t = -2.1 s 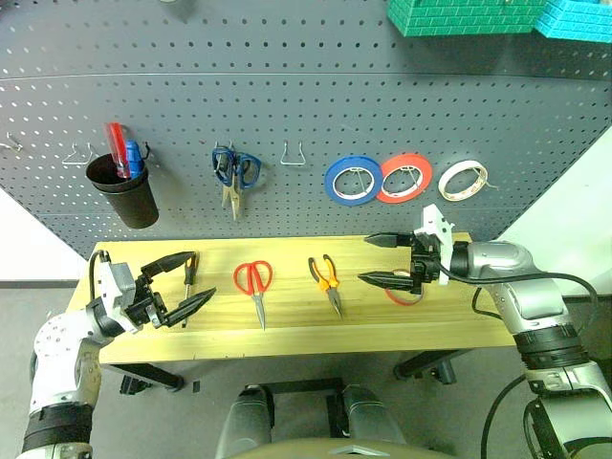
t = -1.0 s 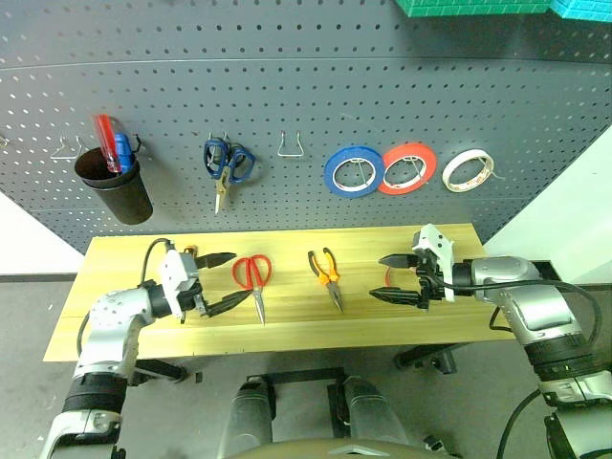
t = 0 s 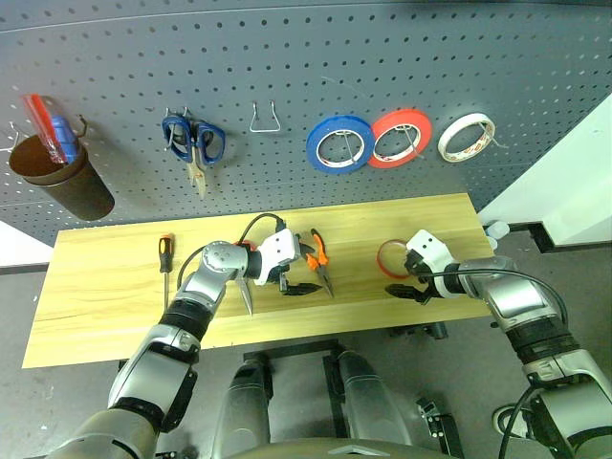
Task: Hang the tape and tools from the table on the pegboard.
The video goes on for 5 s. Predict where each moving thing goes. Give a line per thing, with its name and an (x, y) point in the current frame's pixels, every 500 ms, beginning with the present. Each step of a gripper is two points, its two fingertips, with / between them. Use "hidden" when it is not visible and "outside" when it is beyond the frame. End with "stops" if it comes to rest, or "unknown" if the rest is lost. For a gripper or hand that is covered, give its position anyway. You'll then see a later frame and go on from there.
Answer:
thin red tape roll: (396, 259) (392, 256) (392, 259) (392, 253) (393, 230) (390, 200) (387, 170) (400, 170) (404, 170) (408, 165) (414, 159)
orange and black pliers: (318, 261) (314, 260) (314, 260) (315, 261) (314, 264) (314, 268) (314, 272) (322, 273) (322, 273) (323, 268) (325, 267)
black and orange screwdriver: (166, 273) (162, 275) (163, 275) (165, 275) (166, 277) (167, 283) (169, 288) (180, 282) (180, 281) (180, 277) (179, 273)
left gripper: (315, 251)/(322, 286) (310, 251)/(319, 286) (303, 255)/(313, 292) (292, 248)/(303, 285) (275, 230)/(288, 271) (259, 206)/(277, 247) (243, 182)/(267, 224) (233, 196)/(258, 235) (221, 231)/(243, 265) (218, 256)/(237, 291) (225, 256)/(241, 291)
right gripper: (403, 265)/(384, 289) (388, 258)/(377, 281) (388, 267)/(383, 278) (387, 266)/(384, 273) (384, 244)/(380, 253) (378, 214)/(374, 222) (371, 184)/(368, 191) (377, 187)/(363, 209) (367, 227)/(354, 249) (351, 237)/(334, 265) (331, 236)/(316, 259)

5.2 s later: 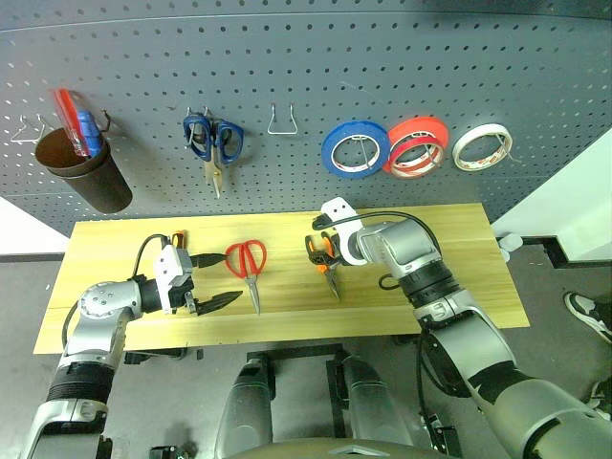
thin red tape roll: (416, 157) (412, 157) (411, 157) (414, 158) (417, 162) hidden (394, 189) hidden (391, 185) stops
orange and black pliers: (325, 266) (325, 265) (325, 264) (322, 254) (315, 225) (314, 168) (282, 101) (266, 83) (264, 96) (272, 123) (280, 143)
red-handled scissors: (249, 270) (248, 270) (247, 271) (248, 270) (249, 271) (245, 280) (246, 287) stops
black and orange screwdriver: (178, 271) (177, 271) (176, 272) (177, 271) (178, 272) (176, 283) (178, 290) stops
left gripper: (228, 256)/(243, 292) (231, 254)/(245, 289) (231, 253)/(244, 288) (228, 251)/(243, 286) (221, 237)/(238, 272) (202, 209)/(223, 250) (168, 179)/(198, 216) (153, 172)/(187, 205) (152, 180)/(186, 210) (156, 181)/(191, 212) (162, 182)/(195, 213)
right gripper: (323, 235)/(309, 256) (322, 242)/(308, 260) (321, 251)/(311, 264) (319, 251)/(312, 258) (314, 229)/(307, 235) (310, 176)/(302, 180) (278, 109)/(267, 111) (264, 89)/(249, 92) (264, 100)/(250, 104) (272, 124)/(260, 128) (284, 110)/(261, 122)

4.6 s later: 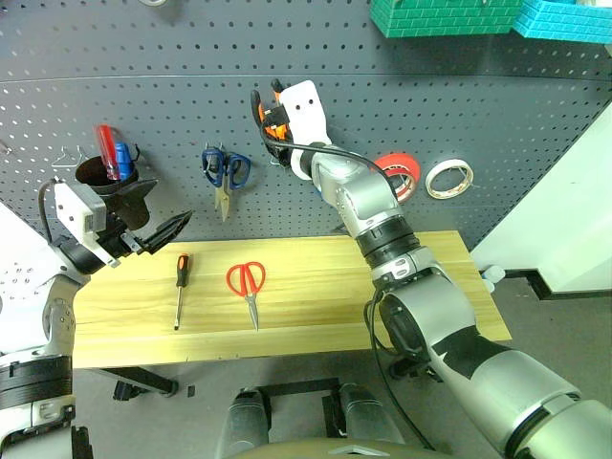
thin red tape roll: (393, 186) (393, 186) (394, 186) (401, 186) (418, 187) (420, 183) (419, 182) (415, 179) (411, 171) (406, 169) (399, 166)
orange and black pliers: (274, 130) (281, 146) (282, 146) (286, 146) (304, 142) (306, 135) (303, 134) (299, 132) (290, 126) (280, 126) (270, 125)
red-handled scissors: (248, 289) (248, 289) (248, 289) (250, 289) (260, 285) (260, 281) (258, 281) (256, 280) (253, 278) (249, 278) (243, 282)
black and orange screwdriver: (180, 291) (180, 291) (180, 291) (183, 290) (194, 283) (195, 278) (192, 277) (190, 278) (185, 277) (178, 280) (170, 283)
left gripper: (158, 180)/(192, 211) (164, 183)/(196, 213) (154, 210)/(190, 235) (143, 236)/(184, 252) (158, 278)/(213, 282) (208, 280)/(257, 282) (228, 292)/(273, 296) (228, 289)/(271, 291) (233, 291)/(275, 292) (238, 292)/(261, 292) (237, 296)/(246, 296)
right gripper: (274, 129)/(263, 134) (286, 105)/(260, 119) (298, 159)/(277, 185) (306, 209)/(290, 246) (334, 235)/(327, 271) (346, 239)/(346, 281) (352, 235)/(353, 275) (357, 240)/(356, 278) (355, 249)/(355, 288) (358, 244)/(357, 283) (359, 239)/(358, 278)

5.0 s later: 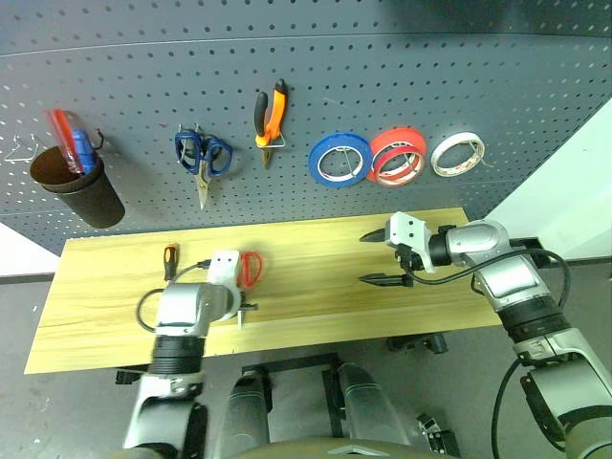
thin red tape roll: (399, 166) (409, 168) (415, 175) (413, 185) (403, 186) (399, 186) (399, 186) (400, 186) (401, 187) (405, 189) (407, 190)
orange and black pliers: (270, 125) (281, 125) (294, 130) (301, 139) (294, 142) (290, 145) (289, 145) (289, 145) (291, 146) (295, 147) (298, 148)
red-handled scissors: (243, 282) (227, 279) (209, 260) (201, 214) (202, 208) (215, 186) (227, 184) (228, 185) (226, 187) (232, 187) (235, 186)
black and orange screwdriver: (170, 283) (177, 280) (184, 279) (193, 282) (189, 285) (187, 288) (187, 288) hidden hidden (192, 288) (192, 287)
left gripper: (237, 296)/(246, 296) (213, 295)/(222, 298) (199, 274)/(206, 278) (198, 224)/(206, 229) (199, 219)/(208, 225) (211, 203)/(218, 208) (222, 201)/(230, 204) (205, 202)/(236, 206) (175, 206)/(229, 212) (148, 218)/(200, 224) (127, 242)/(183, 244)
right gripper: (359, 239)/(358, 278) (354, 228)/(354, 268) (352, 211)/(350, 251) (351, 188)/(350, 231) (357, 193)/(352, 236) (357, 204)/(352, 244) (356, 205)/(351, 245) (357, 205)/(352, 246) (354, 197)/(350, 240) (347, 178)/(344, 222) (345, 185)/(341, 229)

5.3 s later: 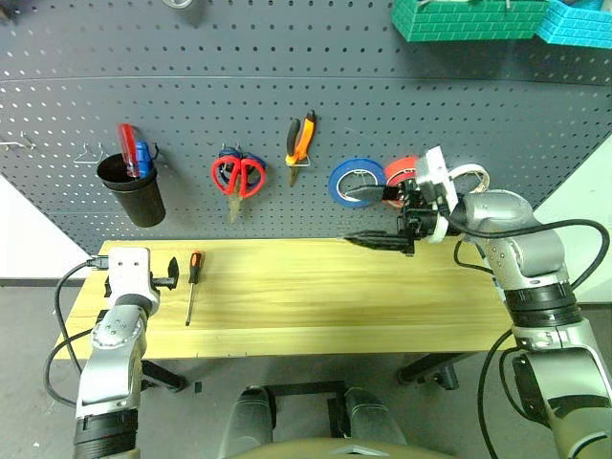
thin red tape roll: (407, 190) (414, 182) (429, 167) (432, 161) (427, 159) (425, 163) (422, 178) hidden hidden (438, 200) (428, 197)
orange and black pliers: (299, 148) (301, 136) (307, 114) (304, 106) (297, 106) (297, 111) (305, 128) (318, 142) (330, 148) (331, 148) (320, 149)
red-handled scissors: (237, 186) (235, 175) (230, 158) (225, 153) (217, 154) (220, 158) (236, 169) (253, 178) (265, 182) (267, 182) (257, 183)
black and orange screwdriver: (192, 287) (192, 279) (190, 266) (187, 262) (180, 284) (178, 295) (168, 242) (119, 134) (88, 63) (113, 78) (118, 107)
left gripper: (115, 258)/(174, 257) (139, 249)/(191, 247) (154, 249)/(198, 250) (169, 246)/(200, 245) (174, 263)/(192, 264) (180, 274)/(191, 276) (167, 226)/(182, 229) (104, 108)/(128, 109) (66, 31)/(94, 31) (98, 59)/(118, 59) (119, 113)/(143, 120)
right gripper: (343, 193)/(340, 237) (309, 236)/(304, 273) (304, 237)/(295, 273) (312, 239)/(303, 273) (317, 233)/(308, 268) (322, 218)/(315, 254) (331, 192)/(329, 232) (333, 175)/(333, 217) (331, 171)/(330, 214) (331, 178)/(327, 221) (341, 194)/(337, 235)

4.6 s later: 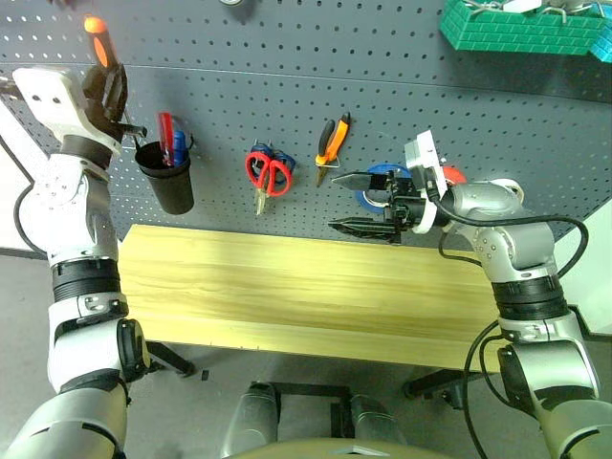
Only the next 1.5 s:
thin red tape roll: (438, 200) (425, 196) (412, 193) (406, 190)
orange and black pliers: (331, 148) (318, 149) (305, 149) (296, 148)
red-handled scissors: (267, 182) (255, 184) (243, 186) (235, 186)
black and orange screwdriver: (114, 80) (119, 114) (124, 148) (123, 162)
left gripper: (100, 65)/(121, 65) (124, 126)/(149, 134) (147, 186)/(176, 202) (178, 231)/(201, 258)
right gripper: (331, 180)/(328, 223) (343, 197)/(339, 238) (356, 214)/(349, 252) (362, 226)/(356, 262)

